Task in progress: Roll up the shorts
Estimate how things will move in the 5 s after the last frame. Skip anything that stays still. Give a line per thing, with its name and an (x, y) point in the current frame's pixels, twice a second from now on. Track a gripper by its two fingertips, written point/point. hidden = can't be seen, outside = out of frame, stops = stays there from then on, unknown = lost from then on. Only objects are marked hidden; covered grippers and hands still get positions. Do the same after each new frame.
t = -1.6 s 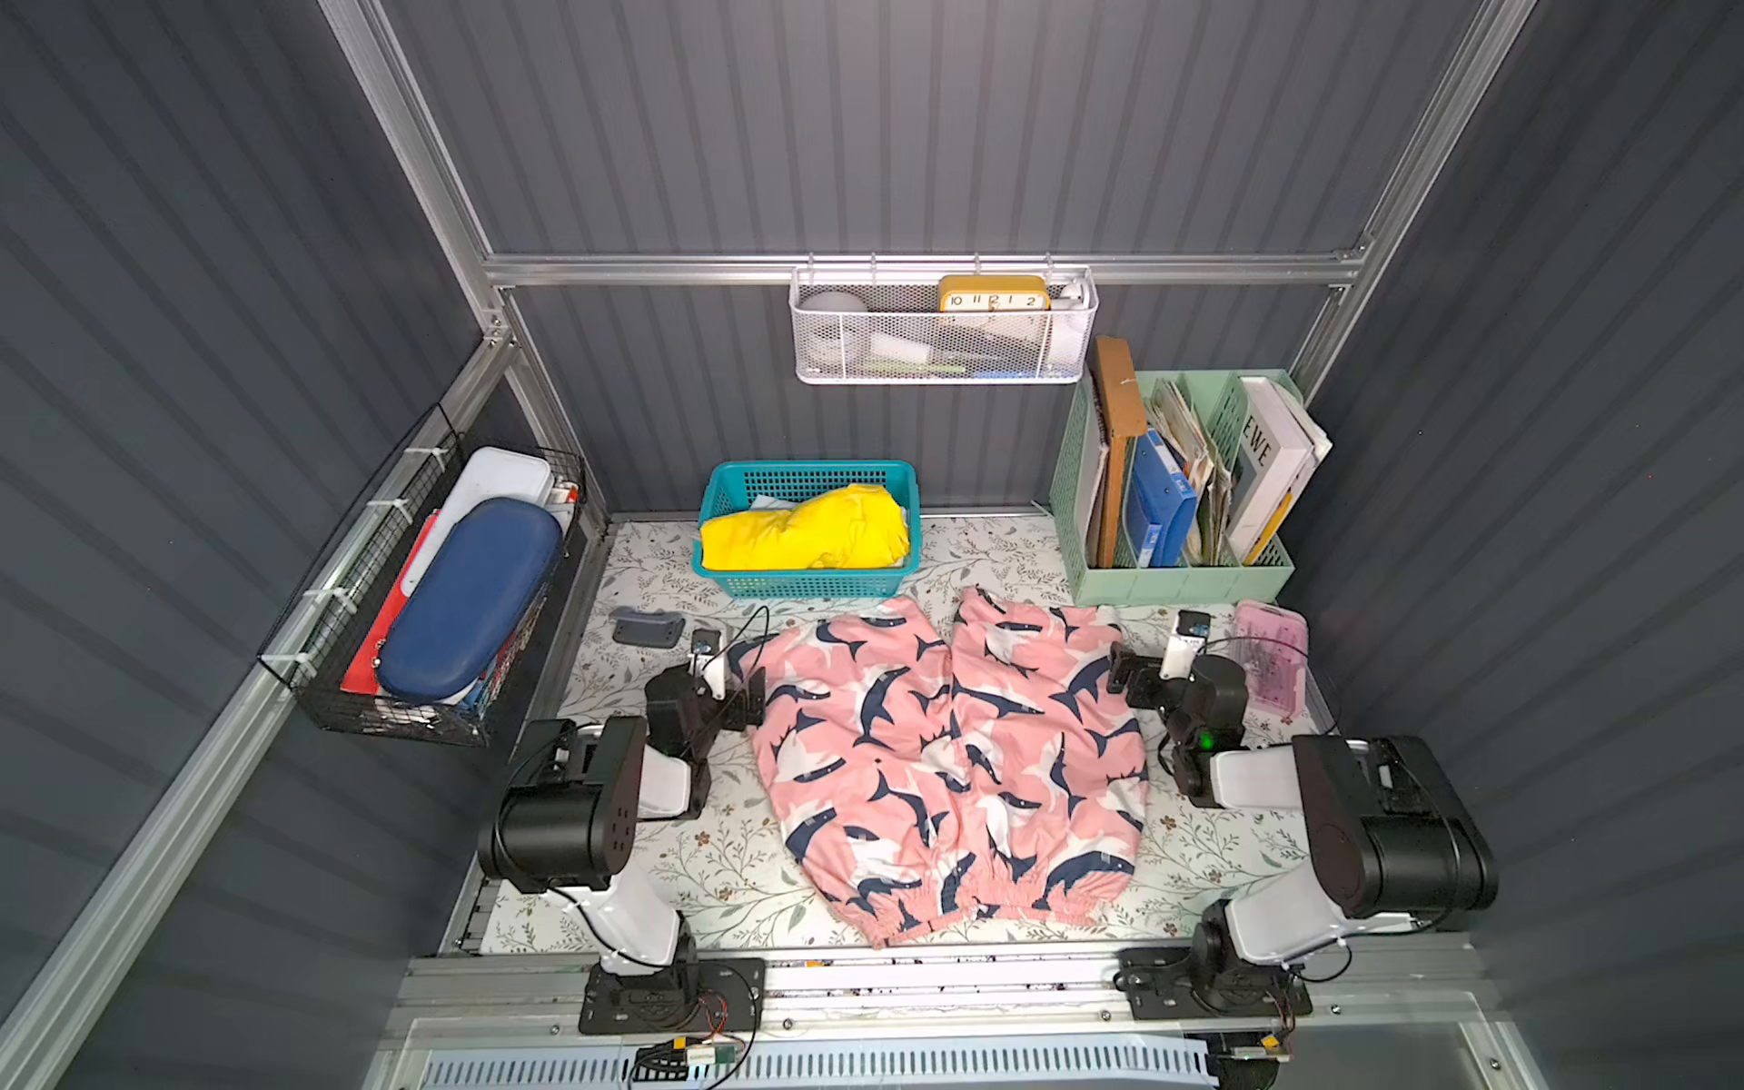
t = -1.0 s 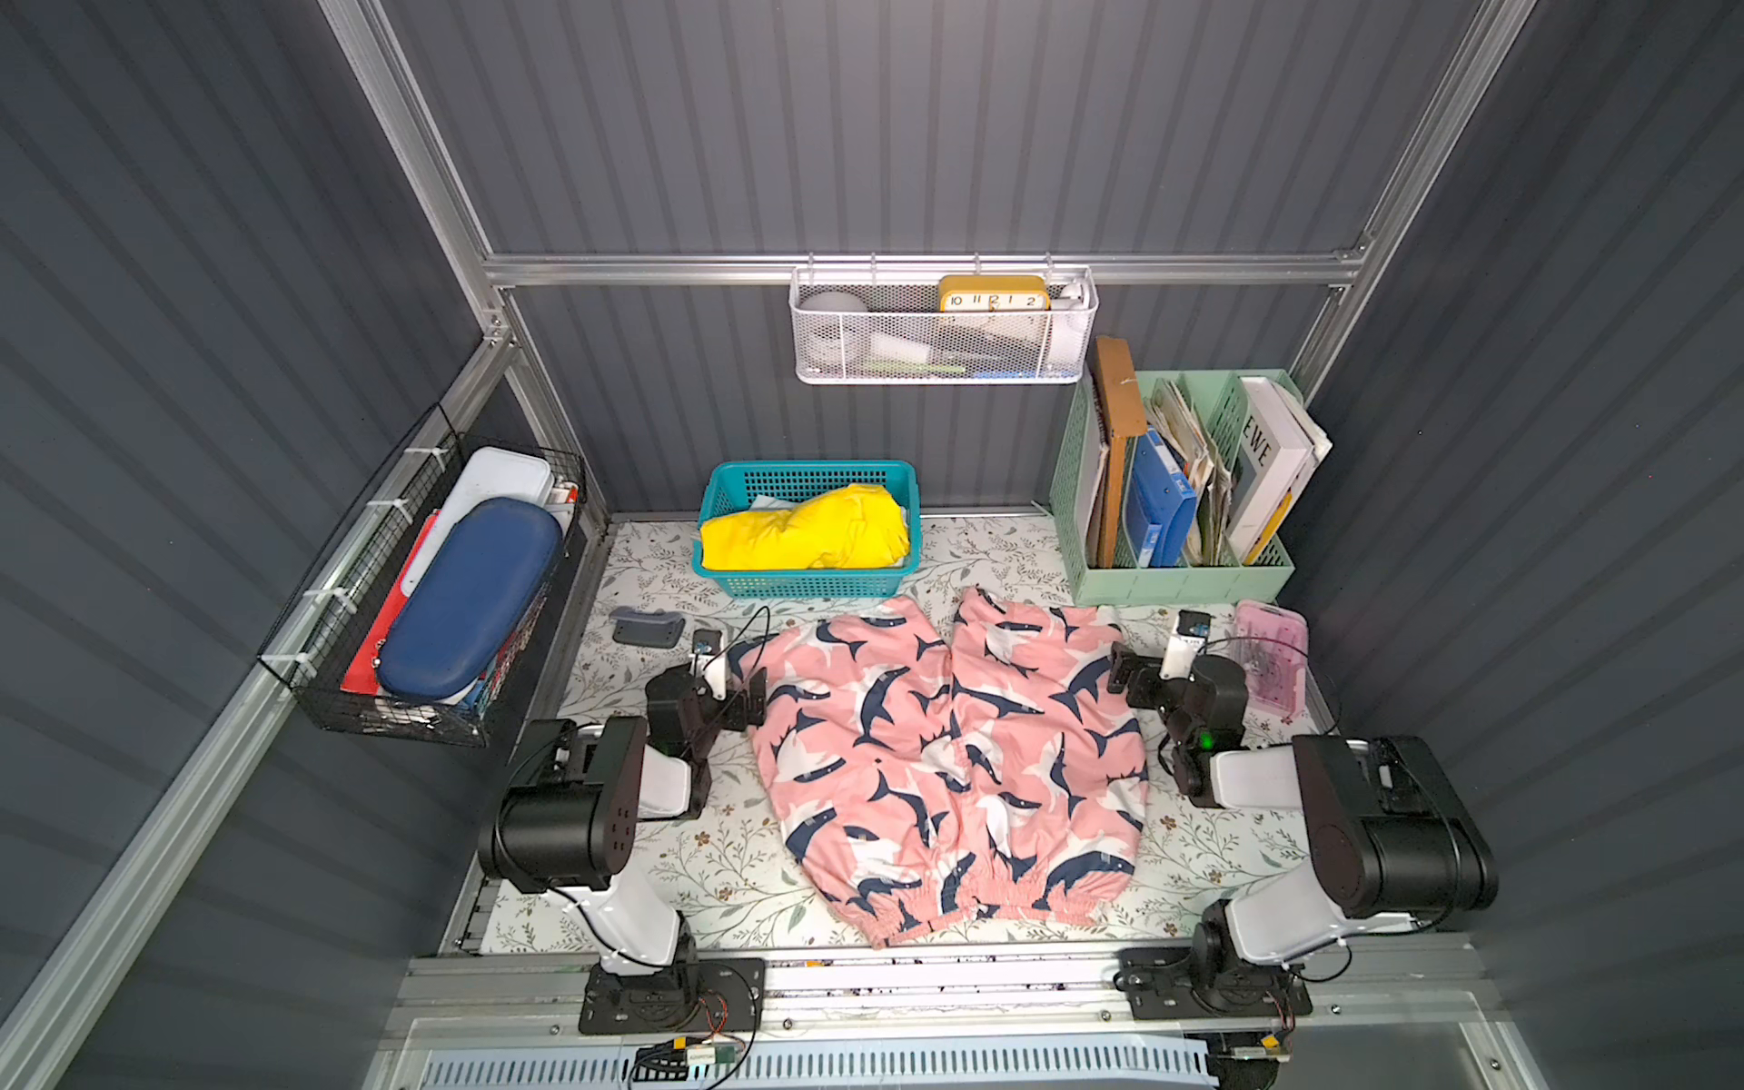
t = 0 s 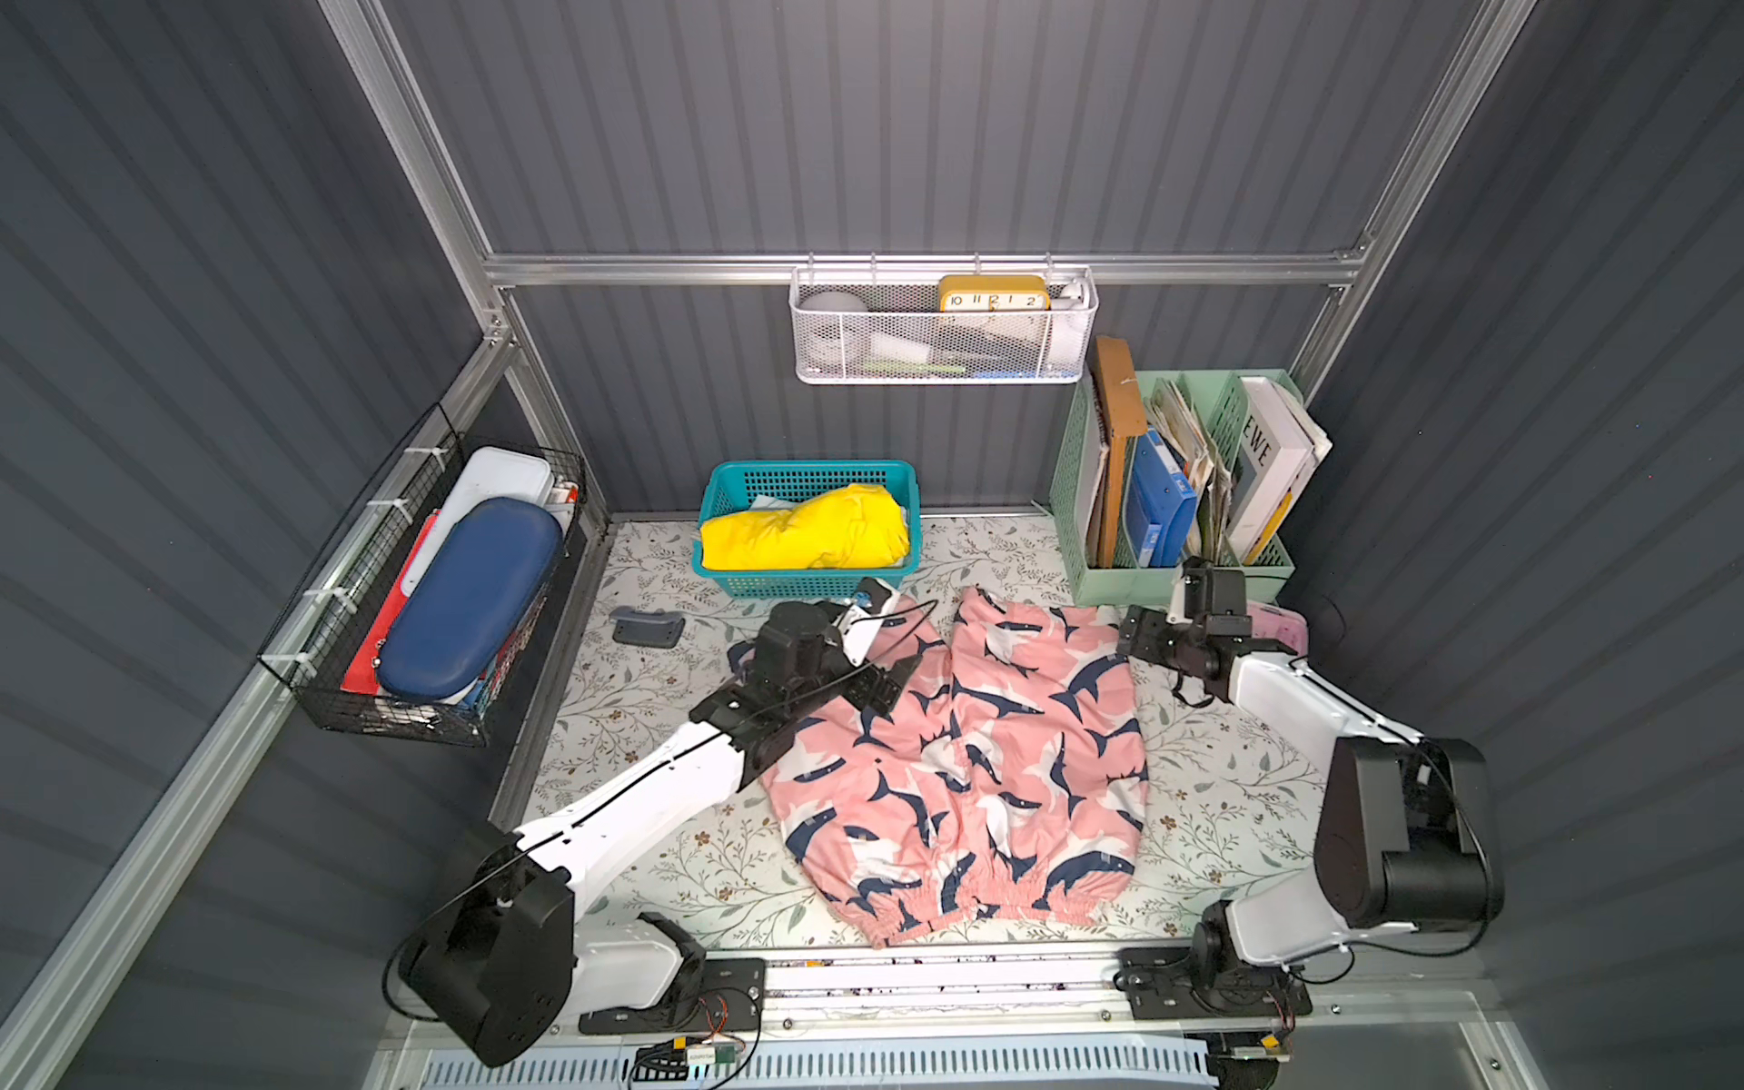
pink shark-print shorts: (948, 763) (948, 763) (947, 762) (942, 758) (937, 747) (937, 747) (937, 747) (937, 747) (937, 744) (928, 735) (888, 734)
robot's left gripper: (865, 615)/(920, 660) (964, 692)/(1002, 748) (953, 745)/(967, 762) (895, 724)/(913, 736) (918, 679)/(955, 714) (1008, 721)/(1046, 777) (1054, 814)/(1091, 887) (1064, 831)/(1103, 899) (1081, 854)/(1083, 856) (1085, 805)/(1087, 808) (988, 796)/(991, 798)
robot's right gripper: (1124, 625)/(1179, 638) (1106, 644)/(1149, 656) (1096, 658)/(1127, 668) (1084, 664)/(1100, 670) (1085, 651)/(1086, 651) (1092, 650)/(1093, 650) (1096, 651)/(1096, 651) (1096, 652)/(1096, 652) (1100, 653)/(1100, 653) (1052, 609)/(1052, 609) (932, 607)/(932, 607)

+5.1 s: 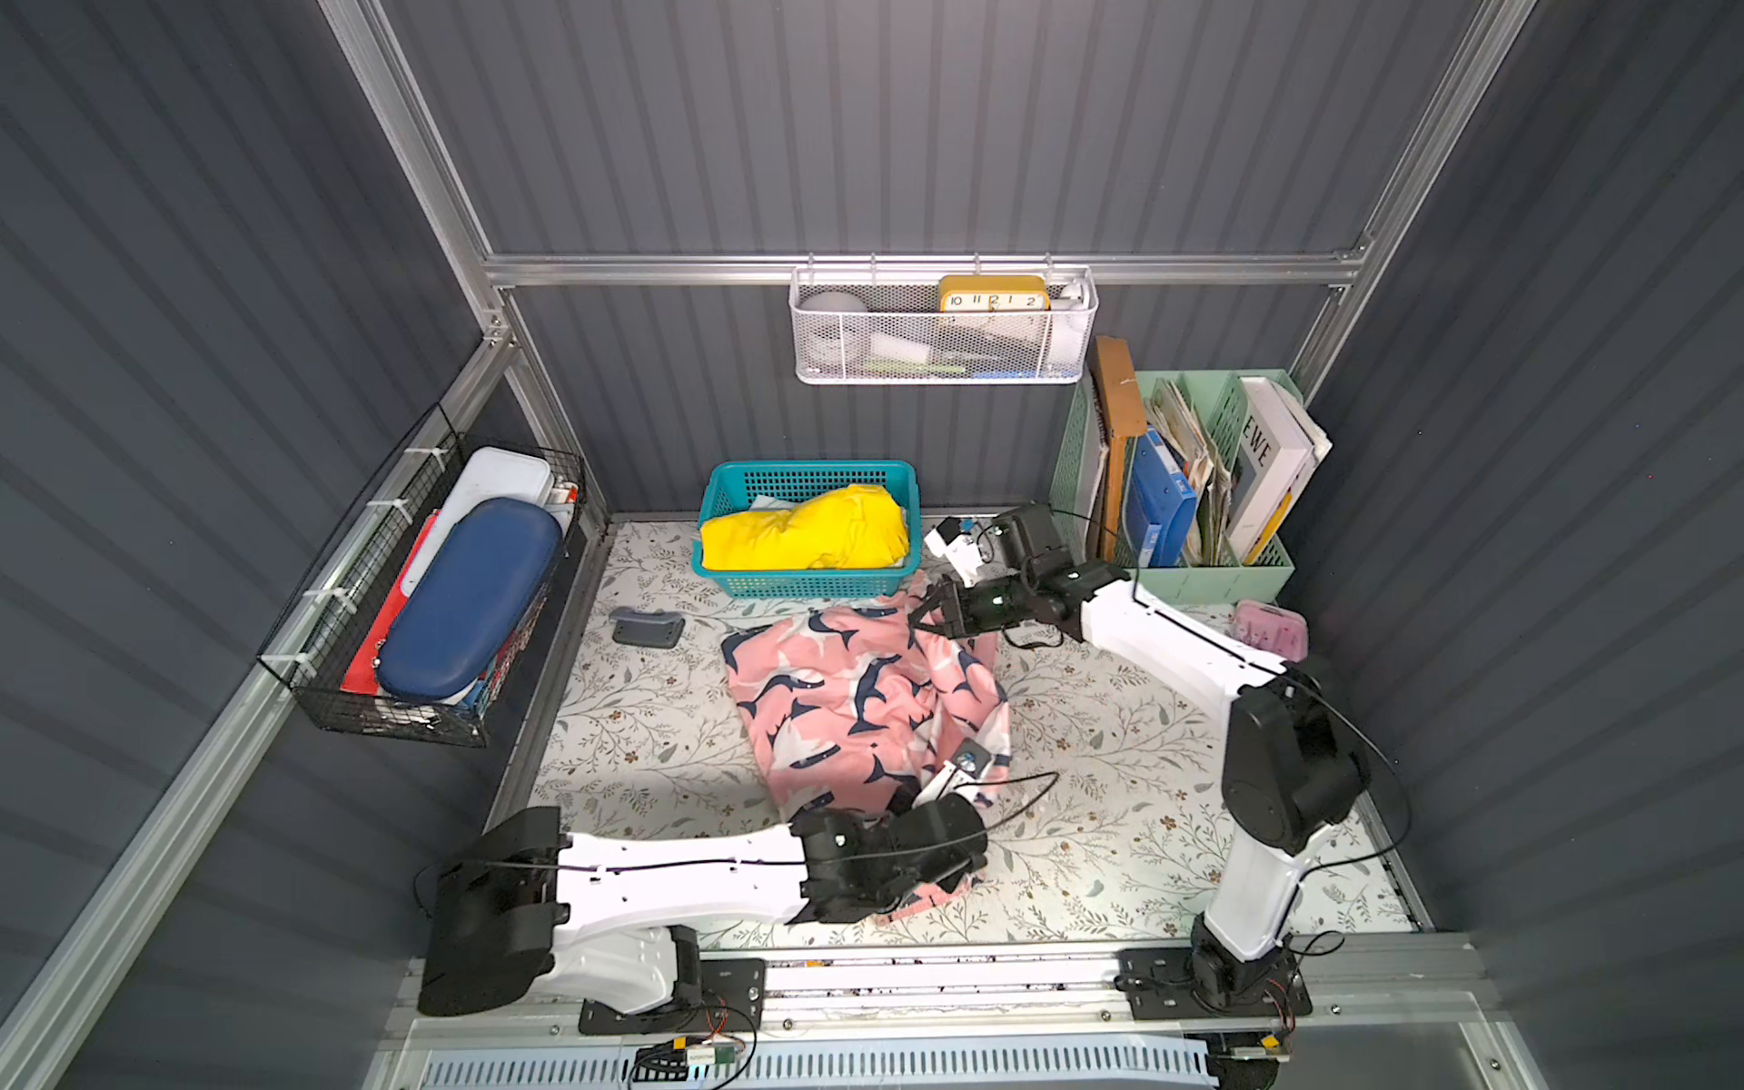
pink shark-print shorts: (877, 736) (894, 731) (910, 726) (972, 721) (983, 721) (968, 726) (958, 730) (954, 735) stops
robot's left gripper: (959, 804)/(962, 806) (895, 820)/(898, 821) (900, 835)/(902, 836) (936, 841)/(938, 843) (942, 818)/(944, 820) (914, 818)/(917, 819) (904, 819)/(907, 820) (821, 818)/(894, 831) (834, 768)/(870, 777) (836, 748)/(838, 749) (867, 721)/(869, 721)
robot's right gripper: (911, 619)/(911, 619) (881, 675)/(881, 675) (935, 681)/(935, 681) (1030, 694)/(1030, 694) (1001, 635)/(1001, 635) (942, 605)/(942, 605) (908, 603)/(908, 603) (895, 615)/(929, 606) (967, 631)/(990, 626) (1008, 684)/(1008, 684) (1009, 698)/(1009, 698)

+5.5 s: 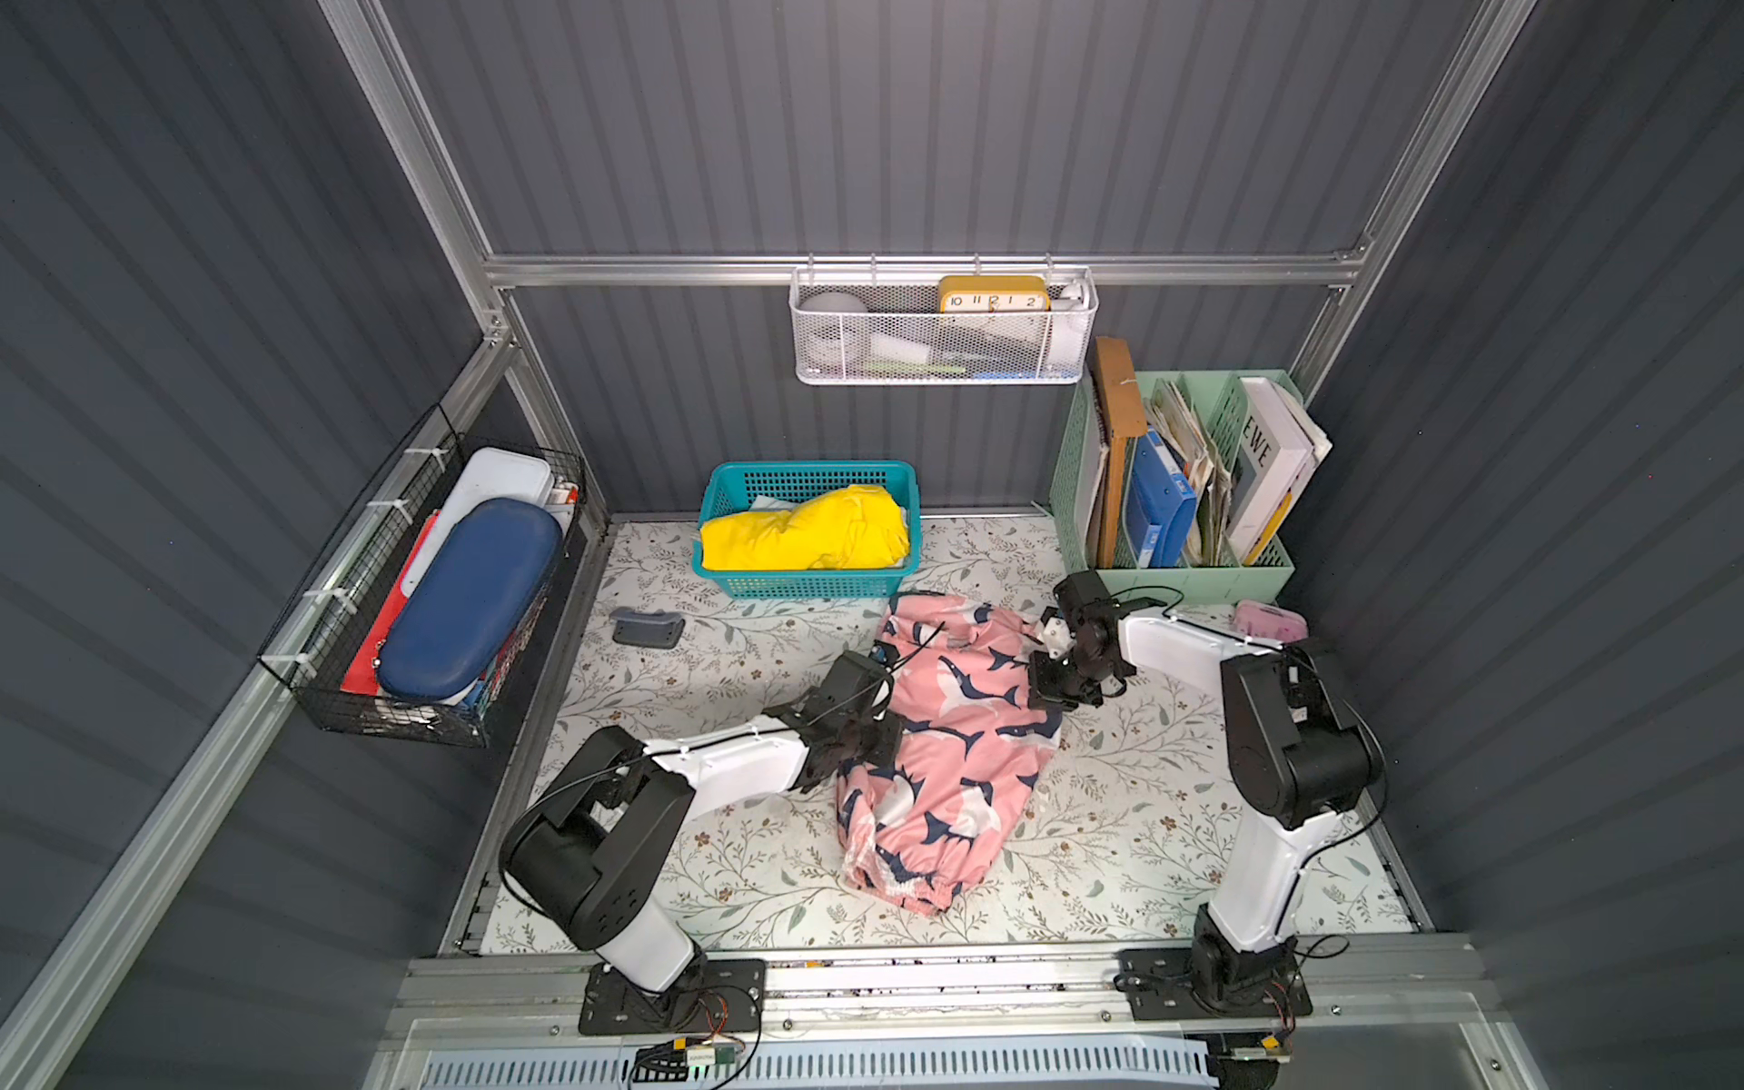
pink shark-print shorts: (951, 747) (959, 744) (972, 741) (986, 743) (986, 749) (984, 749) (984, 747) (984, 745) (984, 744) (984, 733) (977, 726)
robot's left gripper: (891, 726)/(893, 726) (894, 747)/(895, 748) (908, 755)/(910, 755) (920, 764)/(922, 764) (937, 669)/(950, 676) (920, 630)/(962, 651) (891, 632)/(932, 648) (901, 614)/(948, 637) (944, 743)/(959, 755) (940, 745)/(941, 746) (937, 731)/(938, 731)
robot's right gripper: (1030, 698)/(1030, 698) (1037, 687)/(1037, 687) (1036, 659)/(1036, 659) (1028, 648)/(1048, 649) (1038, 707)/(1073, 709) (1035, 773)/(1061, 774) (1038, 788)/(1069, 790) (1036, 789)/(1081, 797) (1031, 845)/(1079, 864) (996, 832)/(1038, 851) (980, 823)/(1014, 840)

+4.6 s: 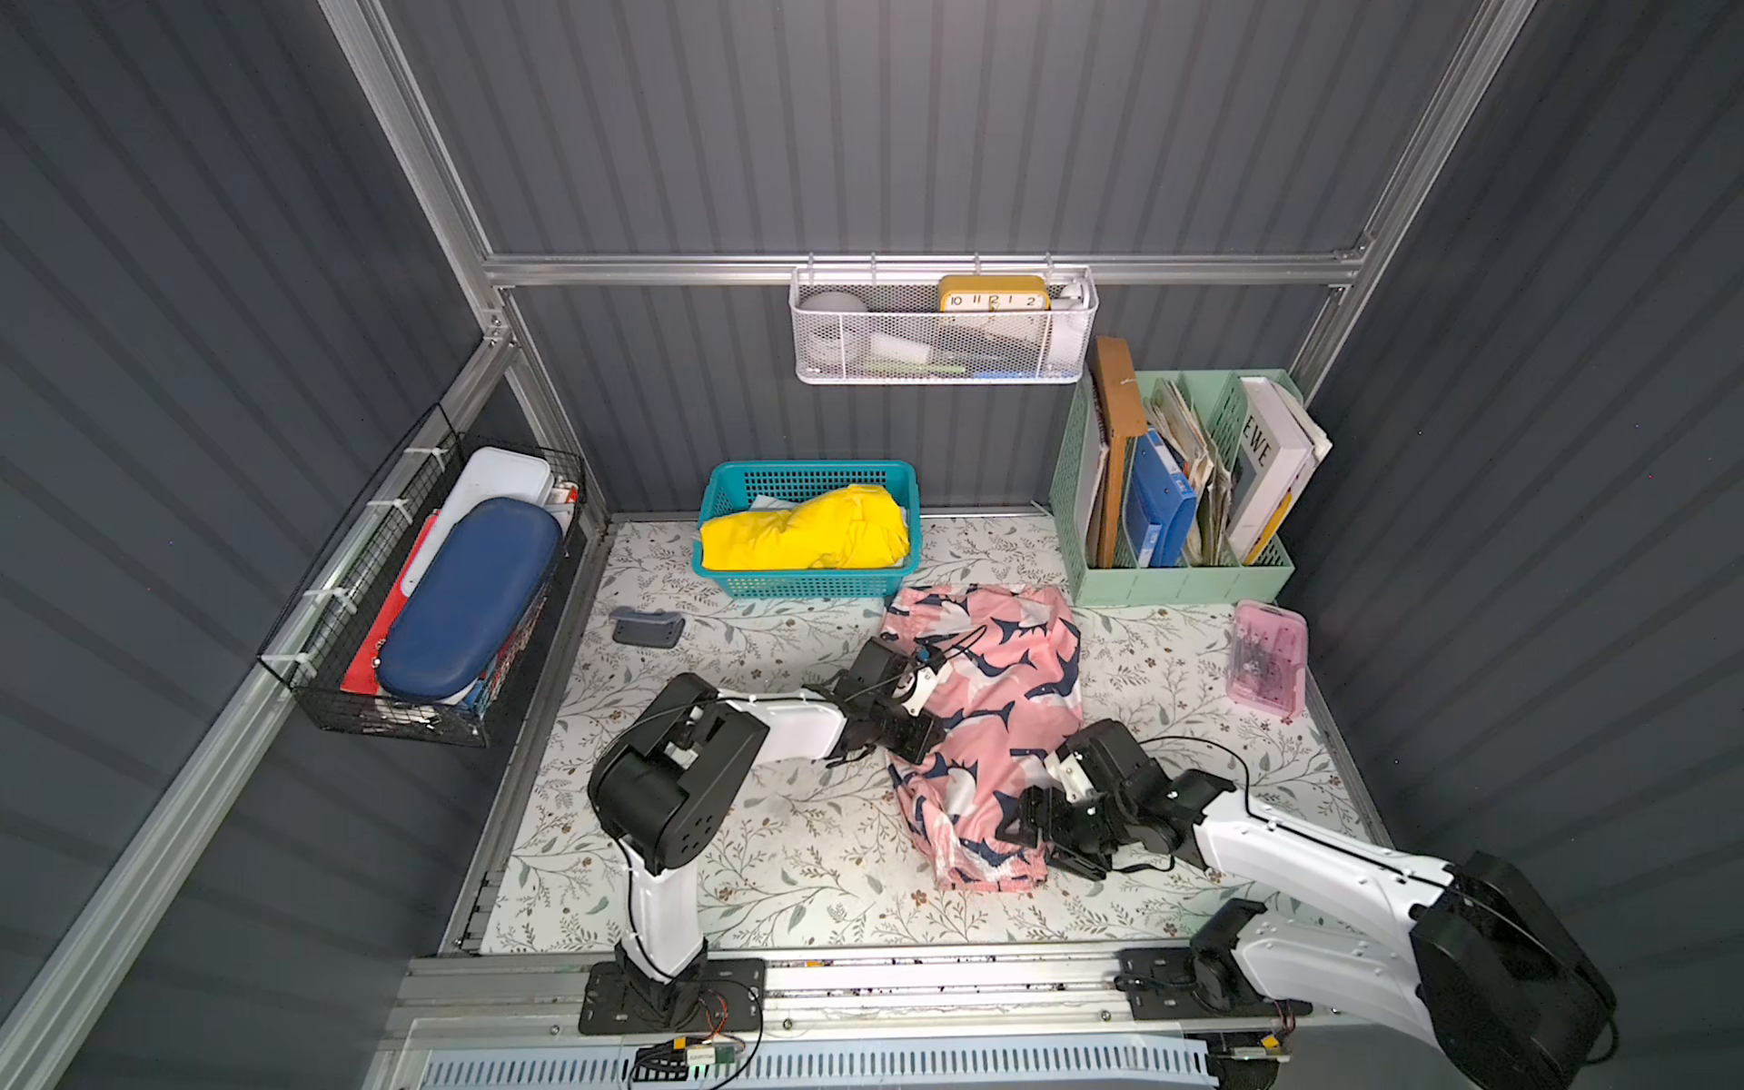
pink shark-print shorts: (984, 730) (976, 725) (970, 719) (966, 698) (963, 685) (962, 677) (964, 676) (966, 673) (974, 672) (981, 677) (985, 682)
robot's left gripper: (939, 738)/(940, 739) (936, 731)/(937, 732) (892, 720)/(940, 743) (912, 687)/(961, 734) (945, 747)/(988, 812) (964, 759)/(1014, 818) (954, 757)/(1000, 802) (963, 779)/(977, 795) (967, 769)/(977, 787) (977, 757)/(983, 775) (989, 747)/(993, 760)
robot's right gripper: (994, 831)/(1036, 850) (978, 822)/(1006, 836) (1005, 821)/(1008, 822) (1000, 780)/(1003, 782) (991, 759)/(993, 761) (995, 761)/(998, 763) (1001, 758)/(1003, 761) (998, 757)/(1013, 773) (1021, 743)/(1050, 759) (1053, 726)/(1087, 720) (1054, 737)/(1084, 706)

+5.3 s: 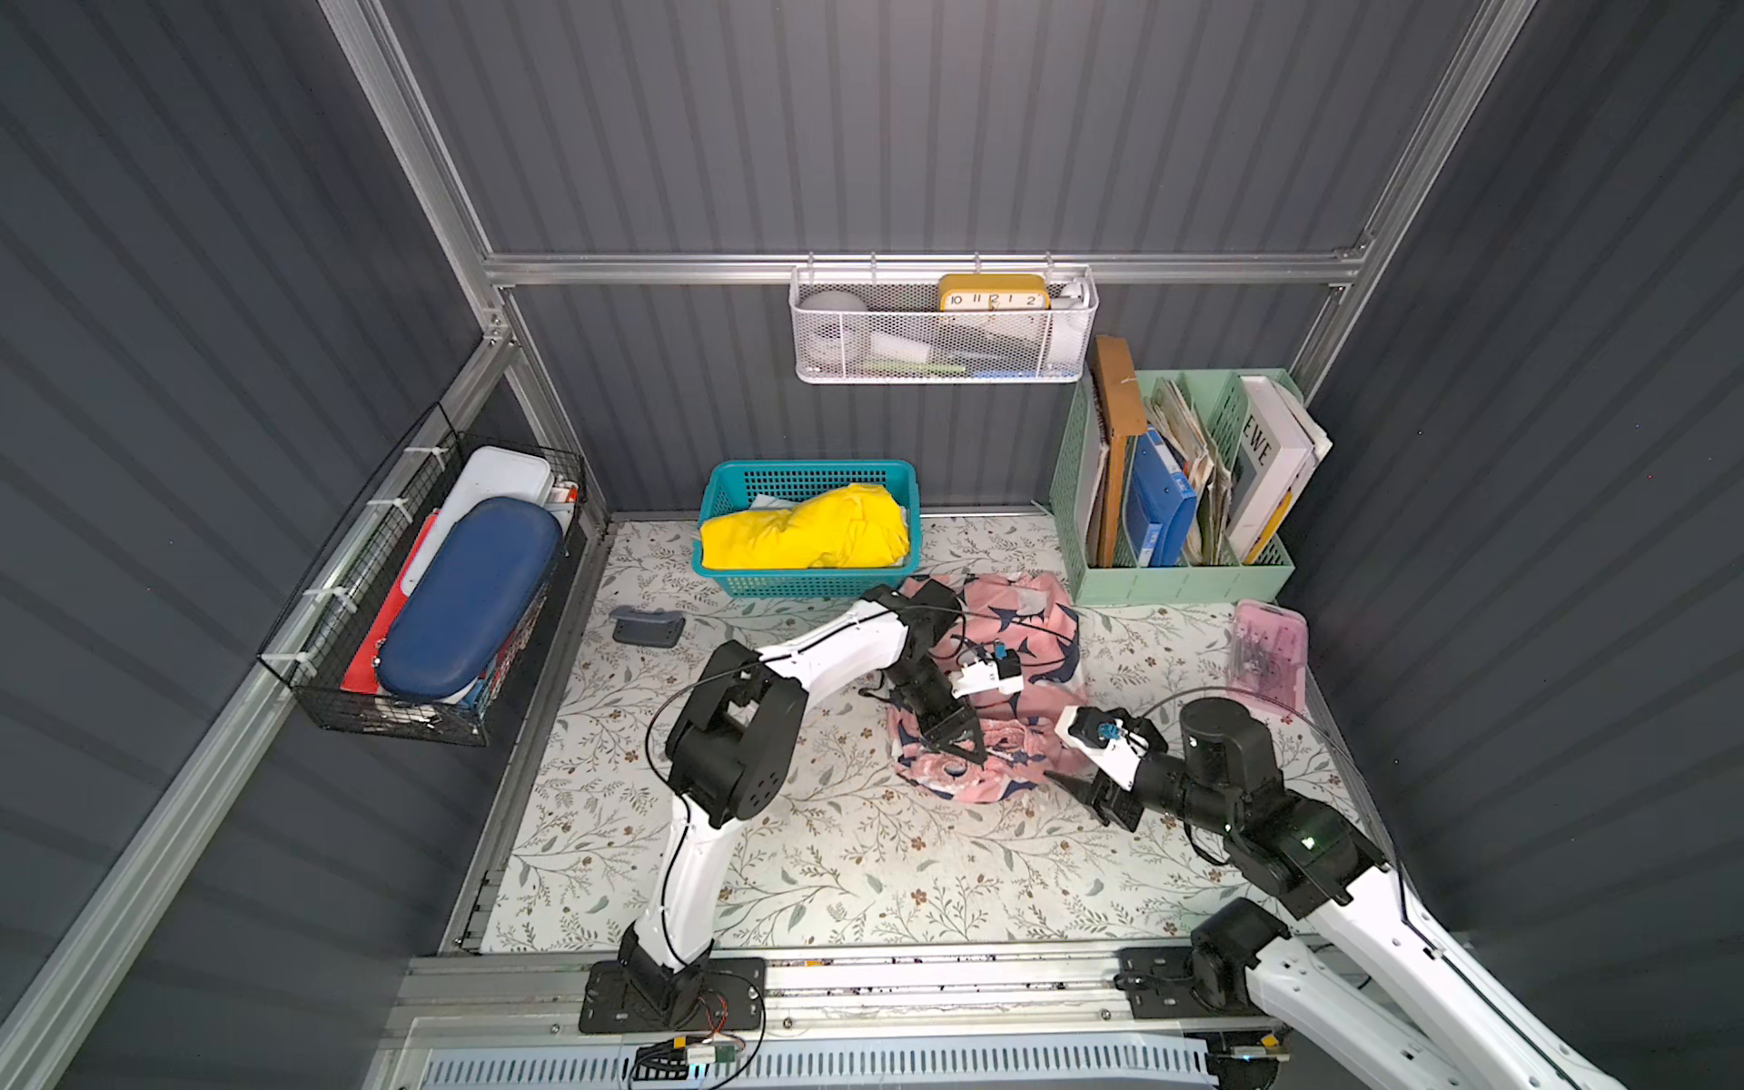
robot's left gripper: (977, 751)/(982, 762) (972, 748)/(978, 757) (970, 741)/(979, 755) (968, 740)/(981, 758) (965, 734)/(983, 761) (949, 715)/(970, 754) (923, 629)/(951, 686) (906, 632)/(935, 696) (940, 669)/(958, 742) (961, 715)/(969, 789) (973, 727)/(976, 801)
robot's right gripper: (1044, 774)/(1066, 725) (1034, 806)/(1038, 746) (1021, 796)/(1016, 741) (1018, 787)/(1013, 737) (1020, 771)/(1018, 749) (1018, 759)/(1018, 759) (1025, 771)/(1025, 770) (1014, 777)/(1014, 777) stops

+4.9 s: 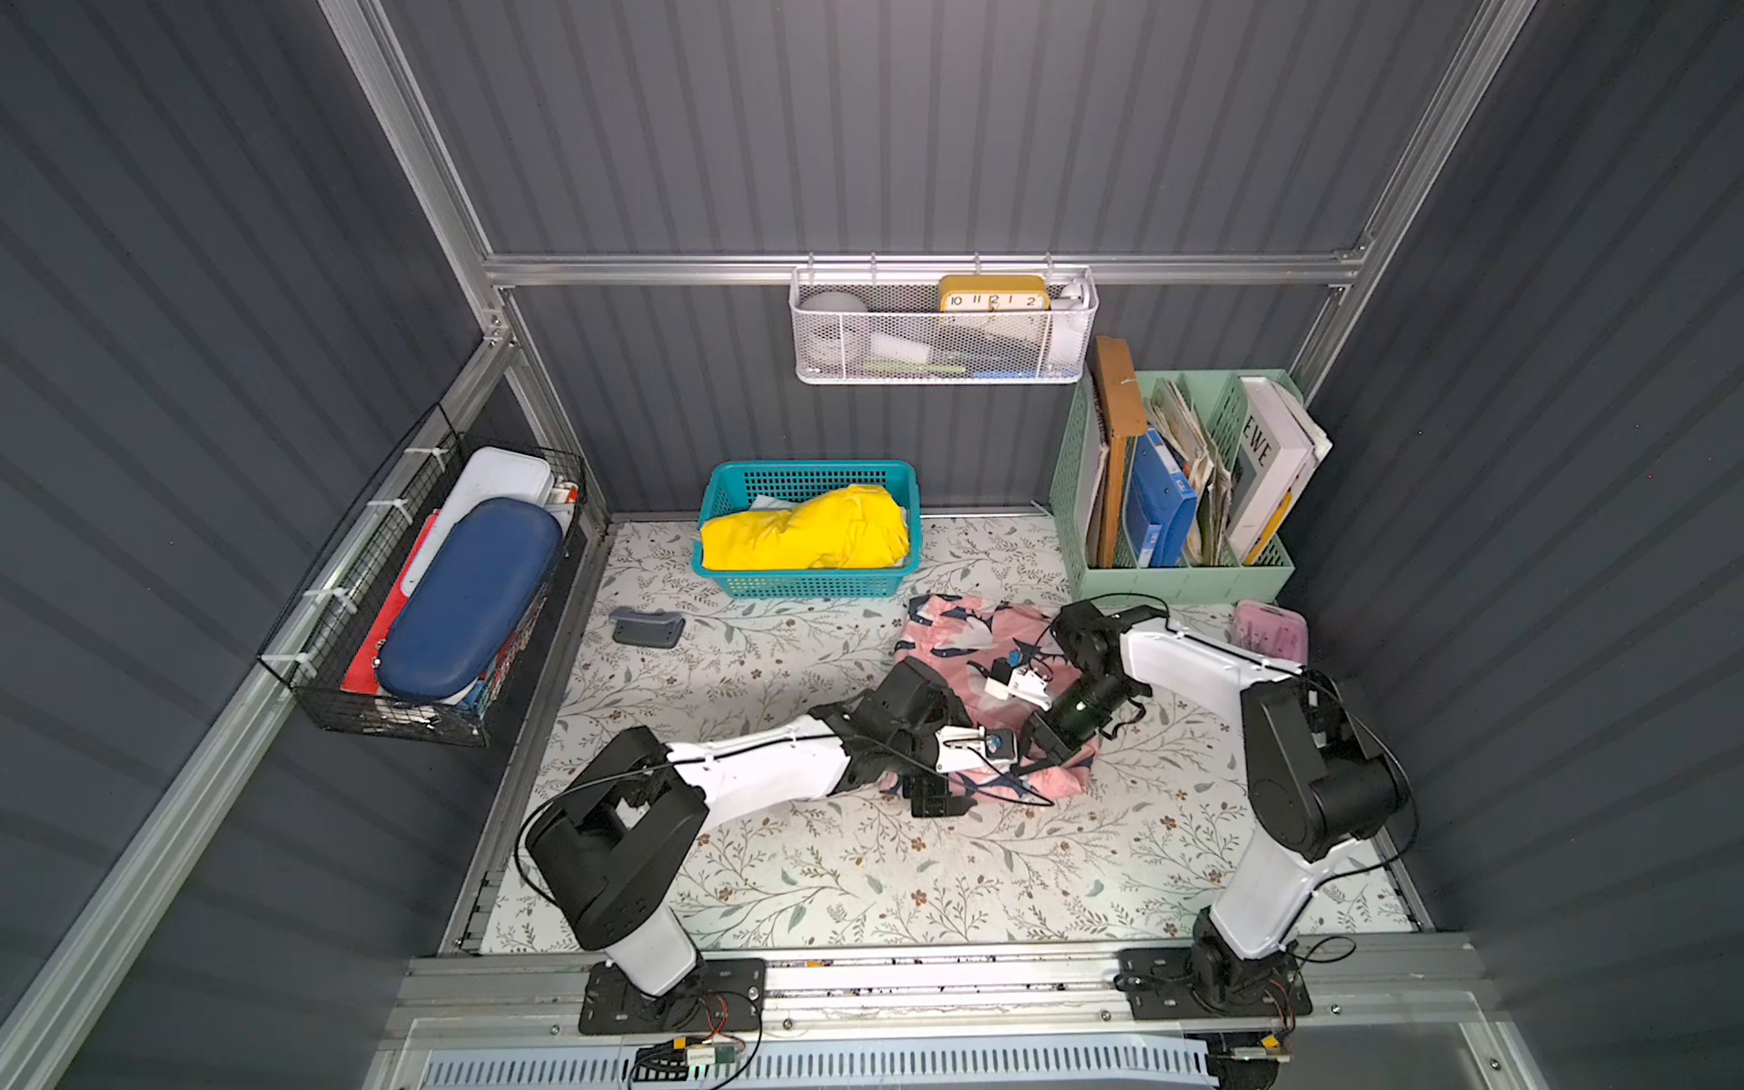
robot's left gripper: (970, 728)/(973, 801) (971, 742)/(974, 793) (971, 766)/(972, 783) (980, 778)/(981, 797) (984, 767)/(987, 783) (971, 777)/(975, 789) (966, 775)/(971, 784) (965, 775)/(971, 783) (965, 775)/(971, 784) (962, 765)/(977, 792) (941, 711)/(960, 755)
robot's right gripper: (1011, 766)/(1012, 766) (1013, 762)/(1013, 762) (1009, 751)/(1019, 744) (1043, 716)/(1060, 702) (1064, 708)/(1086, 681) (1031, 772)/(1044, 725) (1021, 810)/(1021, 763) (1021, 804)/(1016, 759) (1021, 790)/(1018, 755) (1020, 773)/(1020, 772) (1026, 780)/(1026, 778)

